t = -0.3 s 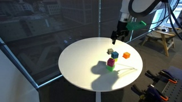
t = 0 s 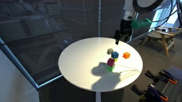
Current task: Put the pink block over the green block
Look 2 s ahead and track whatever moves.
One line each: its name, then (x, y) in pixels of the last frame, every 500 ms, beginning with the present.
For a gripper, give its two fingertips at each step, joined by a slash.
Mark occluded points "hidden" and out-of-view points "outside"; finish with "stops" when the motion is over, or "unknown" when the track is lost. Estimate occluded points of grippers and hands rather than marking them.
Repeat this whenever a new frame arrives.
gripper: (125, 41)/(117, 44) (129, 40)/(122, 44) (130, 39)/(123, 43) (130, 38)/(123, 41) (132, 39)/(124, 42)

